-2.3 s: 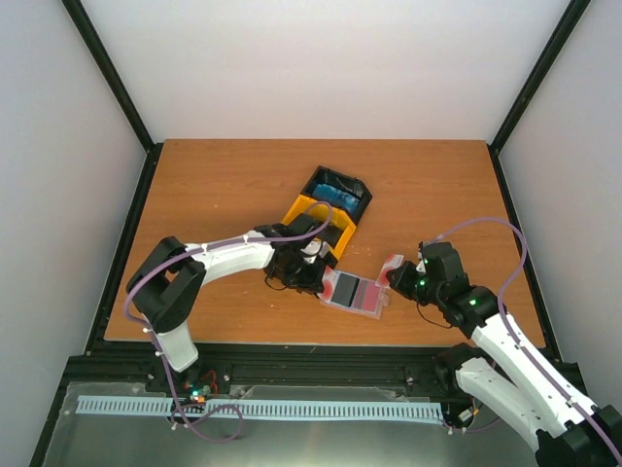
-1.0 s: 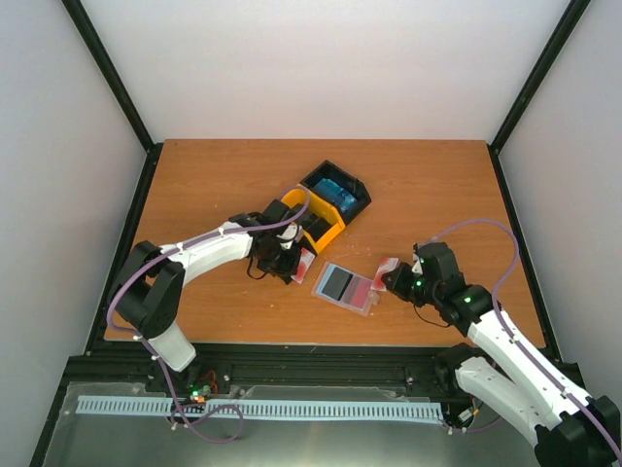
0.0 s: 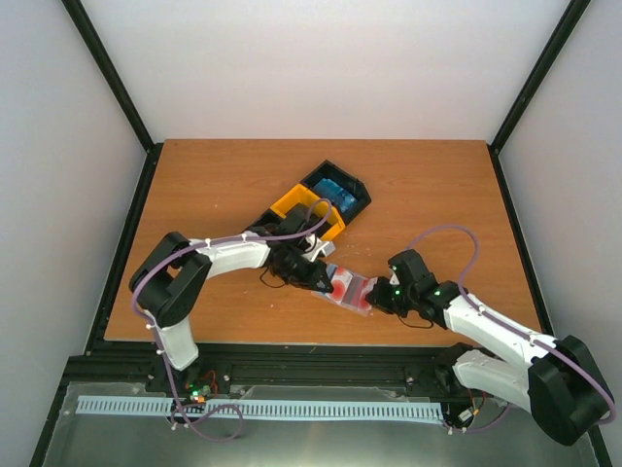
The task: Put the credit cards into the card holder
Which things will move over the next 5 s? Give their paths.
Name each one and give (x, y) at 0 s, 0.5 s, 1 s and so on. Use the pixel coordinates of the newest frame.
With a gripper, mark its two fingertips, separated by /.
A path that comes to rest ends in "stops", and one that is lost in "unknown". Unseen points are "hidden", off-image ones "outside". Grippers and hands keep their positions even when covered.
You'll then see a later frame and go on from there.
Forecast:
red and white credit card: (339, 284) (341, 287) (344, 286) (345, 286) (346, 286) (346, 286) (346, 286) (345, 286) (347, 287) (353, 290) (355, 287)
robot's left gripper: (332, 290)/(332, 290) (333, 293)/(333, 293) (336, 292)/(336, 292) (338, 293)/(338, 293) (338, 293)/(339, 293) (340, 290)/(342, 290) (333, 294)/(341, 295) (330, 288)/(341, 289) (335, 286)/(340, 287) (343, 292)/(349, 294) (346, 286)/(357, 290)

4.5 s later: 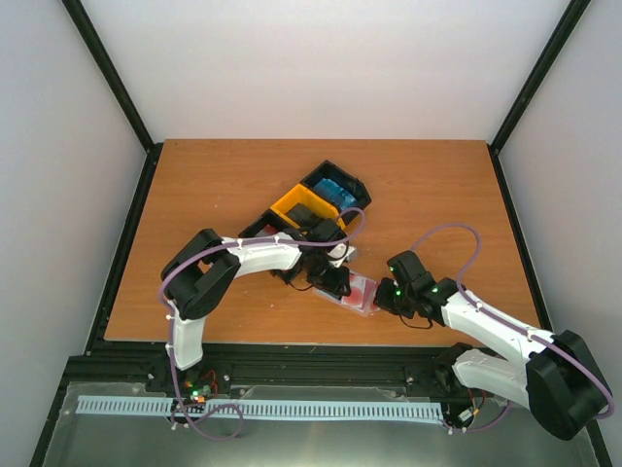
red and white credit card: (377, 296) (377, 296) (377, 296) (377, 296) (379, 292) (381, 286) (383, 281) (384, 276) (376, 286) (375, 292) (375, 295)
robot's left gripper: (344, 292)/(350, 294) (346, 286)/(357, 290) (345, 281)/(356, 284) (344, 274)/(357, 278) (348, 273)/(360, 277) (356, 283)/(364, 285) (349, 269)/(366, 276) (331, 252)/(351, 257) (328, 263)/(347, 268) (334, 272)/(347, 274) (339, 278)/(350, 279)
robot's right gripper: (377, 298)/(378, 298) (377, 298)/(378, 298) (378, 298)/(378, 298) (378, 298)/(378, 298) (378, 298)/(378, 298) (378, 297)/(378, 298) (382, 289)/(382, 289) (390, 276)/(390, 276) (372, 290)/(372, 290) (376, 301)/(376, 301) (375, 300)/(375, 300)

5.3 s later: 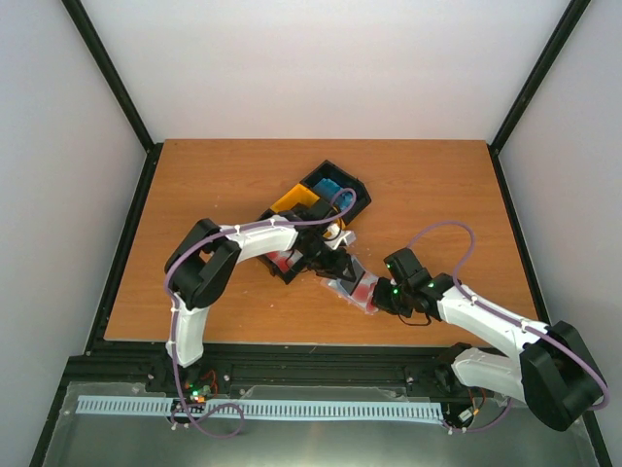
red and white credit card: (375, 295) (375, 295) (376, 290) (374, 283) (368, 283) (366, 282) (379, 279) (377, 272) (382, 273) (388, 278) (381, 284)
robot's left gripper: (344, 279)/(355, 280) (348, 278)/(355, 278) (350, 276)/(352, 277) (349, 275)/(350, 276) (351, 278)/(352, 278) (353, 283)/(353, 283) (355, 283)/(355, 283) (358, 285)/(359, 285) (359, 293)/(360, 293) (342, 285)/(347, 286) (336, 265)/(350, 268)
robot's right gripper: (375, 300)/(375, 300) (375, 300)/(375, 300) (376, 298)/(376, 298) (374, 285)/(374, 285) (366, 284)/(367, 284) (363, 283)/(363, 283) (378, 282)/(378, 282) (375, 274)/(375, 274) (379, 276)/(379, 276) (387, 281)/(387, 281) (378, 288)/(378, 288)

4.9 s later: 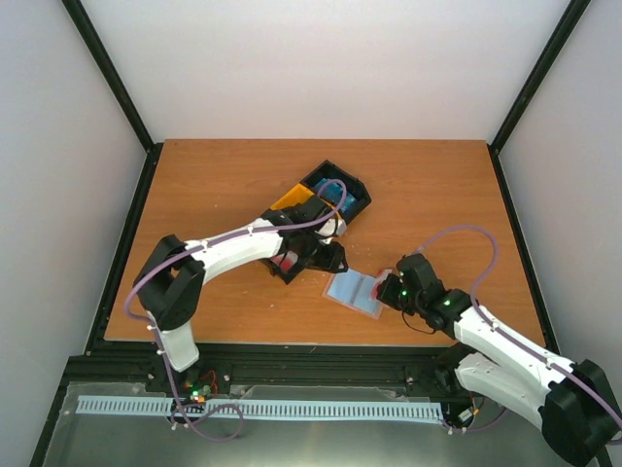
clear plastic card holder: (355, 293) (355, 293) (355, 293) (355, 293) (355, 293) (355, 293) (354, 292) (349, 289) (343, 286) stops
red and white credit card: (381, 284) (380, 284) (370, 275) (359, 267) (351, 266) (336, 266) (332, 268) (332, 268) (332, 270) (329, 276) (329, 283)
robot's left gripper: (333, 268)/(347, 270) (342, 274)/(353, 277) (341, 269)/(358, 271) (348, 258)/(356, 257) (351, 260)/(351, 260) (331, 261)/(331, 260) (329, 262)/(329, 262) (329, 263)/(329, 263) (329, 263)/(329, 263) (325, 269)/(326, 269) (329, 275)/(329, 275)
robot's right gripper: (379, 287)/(379, 288) (378, 288)/(378, 288) (373, 278)/(373, 278) (359, 270)/(359, 270) (355, 270)/(358, 272) (365, 285)/(375, 291) (370, 305)/(383, 310) (367, 304)/(378, 308) (362, 287)/(373, 288) (359, 290)/(376, 292) (362, 292)/(370, 292)

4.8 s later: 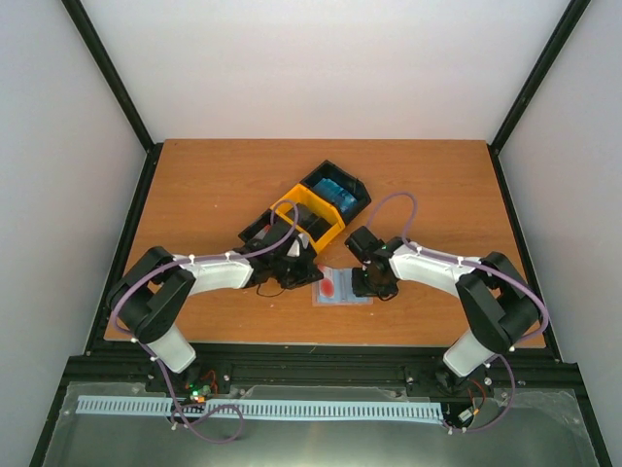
red and white credit card: (326, 283) (336, 282) (338, 282) (340, 287) (346, 285) (348, 285) (349, 285) stops
robot's left gripper: (323, 276)/(323, 276) (333, 276)/(334, 276) (335, 277)/(335, 277) (335, 283)/(336, 283) (338, 283)/(343, 279) (328, 284)/(339, 279) (342, 284)/(350, 282) (343, 284)/(354, 281) (341, 286)/(353, 284) (345, 286)/(358, 284) (333, 274)/(349, 273)

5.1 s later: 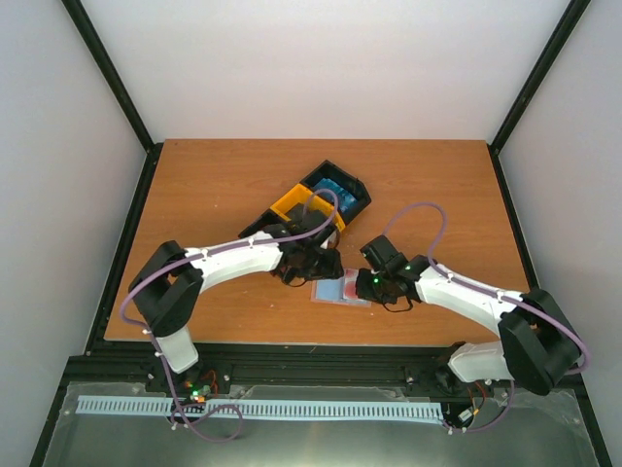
red and white credit card: (354, 285) (354, 285) (354, 285) (349, 284) (346, 283) (344, 280) (341, 279) hidden hidden hidden hidden
robot's left gripper: (327, 274)/(342, 273) (322, 282)/(333, 282) (338, 282)/(343, 283) (338, 285)/(341, 285) (338, 284)/(339, 285) (337, 284)/(338, 284) (330, 278)/(331, 278) (315, 260)/(317, 260) (287, 240)/(291, 239) (293, 246)/(299, 245) (284, 240)/(296, 237)
robot's right gripper: (357, 290)/(364, 292) (357, 291)/(367, 294) (357, 290)/(366, 292) (352, 287)/(361, 290) (348, 285)/(356, 288) (341, 284)/(350, 287) (335, 279)/(346, 283) (325, 272)/(335, 276) (317, 270)/(328, 273) (337, 277)/(351, 279) (321, 276)/(331, 278)

